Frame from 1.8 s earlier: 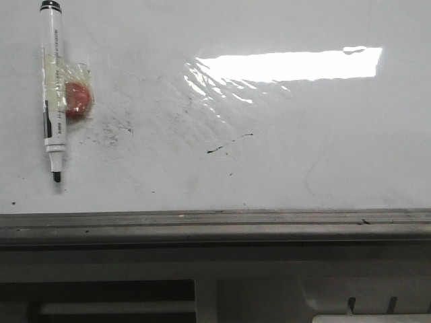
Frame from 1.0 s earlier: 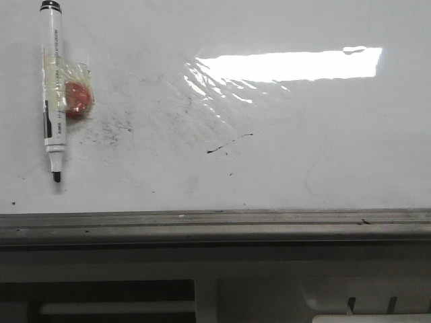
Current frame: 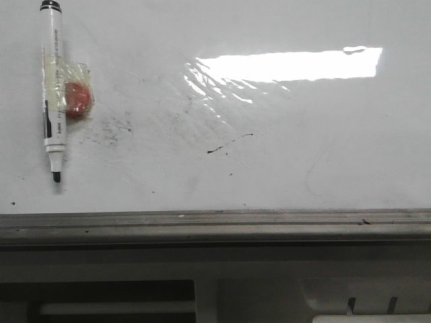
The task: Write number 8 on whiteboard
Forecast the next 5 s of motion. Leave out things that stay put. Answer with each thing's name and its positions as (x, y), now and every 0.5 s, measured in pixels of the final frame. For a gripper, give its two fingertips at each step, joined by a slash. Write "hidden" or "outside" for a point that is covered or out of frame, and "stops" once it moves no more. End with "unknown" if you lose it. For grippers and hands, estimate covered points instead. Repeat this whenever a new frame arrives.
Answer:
white marker with taped red magnet: (56, 92) (56, 92) (56, 92) (56, 92) (56, 92) (56, 92) (63, 89) (74, 85) (102, 89) (129, 114) (142, 128)
left gripper: outside outside outside outside outside outside outside outside (97, 139)/(82, 124) (112, 168)/(98, 142) (121, 182)/(108, 149)

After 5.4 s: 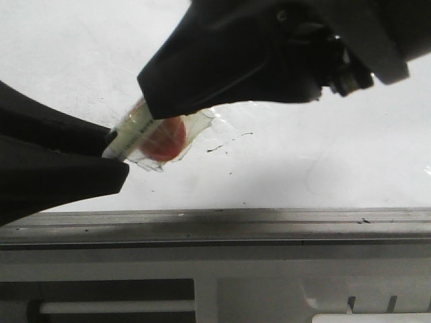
white marker with taped red magnet: (144, 124) (143, 115) (164, 62) (190, 5) (191, 36) (204, 52) (197, 5) (194, 0) (146, 24) (153, 61) (144, 66)
left gripper: (125, 178)/(110, 143) (113, 150)/(95, 111) (95, 104)/(73, 61) outside outside outside outside outside (74, 104)/(50, 63) (152, 128)/(130, 92) (146, 124)/(126, 100)
right gripper: (147, 98)/(168, 101) (140, 91)/(164, 94) (140, 78)/(165, 81) outside (196, 16)/(220, 18) (207, 40)/(234, 46) outside outside outside (151, 20)/(185, 21) (147, 27)/(189, 31)

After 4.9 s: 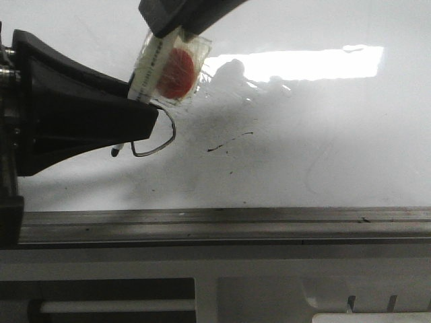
white marker with taped red magnet: (154, 64) (108, 76) (63, 88) (46, 93) (48, 93) stops
left gripper: (154, 123)/(133, 98) (115, 127)/(97, 109) (75, 132)/(60, 121) outside outside outside outside outside outside outside outside
right gripper: (149, 25)/(188, 28) (142, 38)/(195, 43) (135, 50)/(203, 58) outside outside outside outside outside outside outside outside

